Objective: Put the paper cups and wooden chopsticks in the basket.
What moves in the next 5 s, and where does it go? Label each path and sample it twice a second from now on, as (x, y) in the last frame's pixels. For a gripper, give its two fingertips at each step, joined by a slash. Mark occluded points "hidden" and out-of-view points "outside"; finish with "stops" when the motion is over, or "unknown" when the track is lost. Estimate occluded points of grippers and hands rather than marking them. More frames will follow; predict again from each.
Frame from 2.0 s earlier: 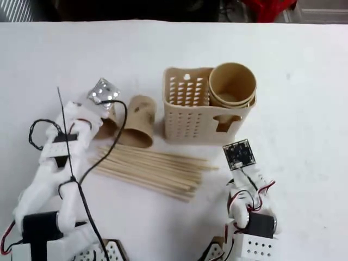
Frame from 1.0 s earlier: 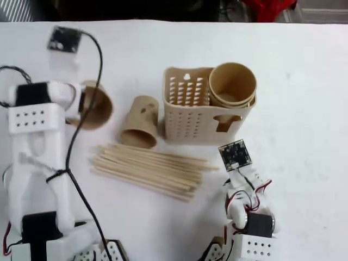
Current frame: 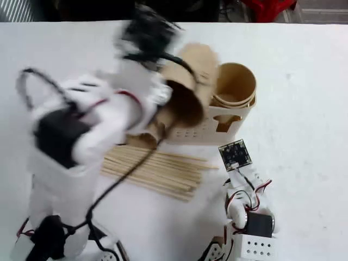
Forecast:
brown paper cup: (188, 86) (203, 85) (218, 85) (223, 85) (225, 85) (231, 85) (234, 86) stops
left gripper: (167, 86)/(162, 80) (186, 85)/(180, 80) (204, 84)/(198, 79) (211, 84)/(205, 79) (213, 82)/(203, 75) (218, 75)/(199, 64) (224, 77)/(201, 64) (228, 86)/(208, 72) (199, 58)/(170, 46) (133, 76)/(103, 65) (120, 130)/(99, 117)

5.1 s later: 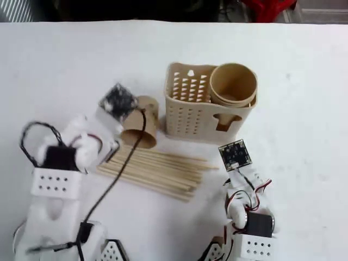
brown paper cup: (141, 122) (141, 122) (141, 122) (141, 122) (141, 122) (138, 116) (134, 94) (162, 63) (201, 75) (234, 85) (237, 88)
left gripper: (120, 141)/(102, 129) (125, 141)/(108, 129) (130, 139)/(114, 128) (135, 136)/(120, 126) (139, 133)/(125, 124) (132, 120)/(126, 116) (125, 91)/(118, 88) (138, 45)/(129, 44) (183, 60)/(175, 57) (221, 73)/(213, 67) (232, 74)/(222, 67)

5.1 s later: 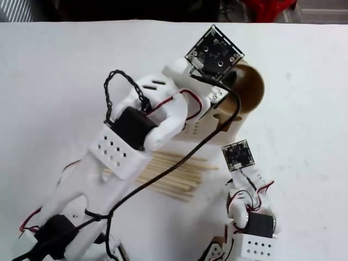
left gripper: (234, 74)/(224, 67) (239, 69)/(223, 58) (243, 67)/(222, 52) (243, 73)/(222, 58) (242, 80)/(222, 64) (159, 63)/(134, 54) (100, 89)/(79, 85) (85, 113)/(69, 112) stops
right gripper: (230, 181)/(243, 177) (230, 181)/(243, 177) (230, 181)/(243, 177) (230, 181)/(243, 177) (230, 181)/(243, 177) (230, 181)/(243, 177) (224, 182)/(236, 176) (196, 174)/(205, 165) (162, 162)/(169, 151) (156, 166)/(161, 156) (157, 166)/(163, 156)

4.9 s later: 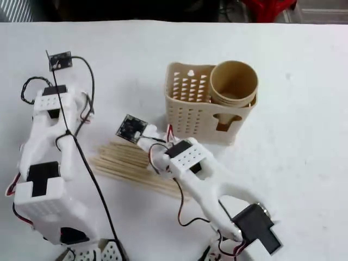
right gripper: (157, 165)/(163, 154) (160, 171)/(165, 161) (158, 179)/(162, 168) (156, 180)/(159, 169) (154, 177)/(157, 167) (151, 174)/(155, 163) (149, 170)/(153, 160) (151, 167)/(155, 157) (157, 161)/(162, 151) (164, 155)/(169, 145) (166, 153)/(171, 144)

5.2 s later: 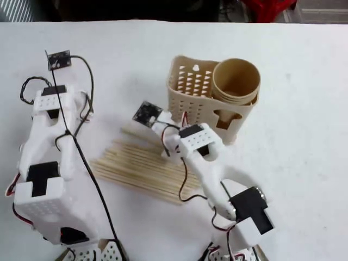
wooden chopstick: (165, 148) (161, 156) (161, 154) (161, 154) (161, 154) (161, 154) (161, 154) (161, 152) hidden hidden hidden
right gripper: (167, 152)/(171, 144) (163, 159)/(169, 150) (162, 162)/(167, 152) (156, 169)/(161, 159) (154, 172)/(158, 162) (153, 170)/(157, 160) (151, 167)/(156, 157) (154, 159)/(158, 151) (157, 151)/(159, 146) (157, 146)/(159, 141) (148, 110)/(152, 107)

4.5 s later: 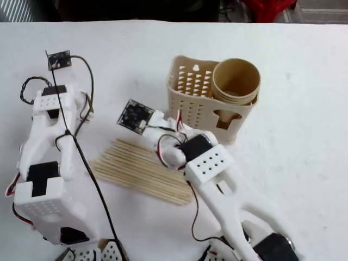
wooden chopstick: hidden hidden (144, 60) hidden hidden (178, 56) (181, 72) (182, 84) stops
right gripper: (157, 146)/(159, 141) (148, 110)/(152, 107) (138, 57)/(143, 53) (152, 29)/(157, 26) (163, 22)/(170, 20) (172, 46)/(179, 45) (180, 65)/(191, 63) (188, 73)/(208, 69) (177, 126)/(193, 115) (147, 183)/(152, 166) (137, 194)/(139, 180)

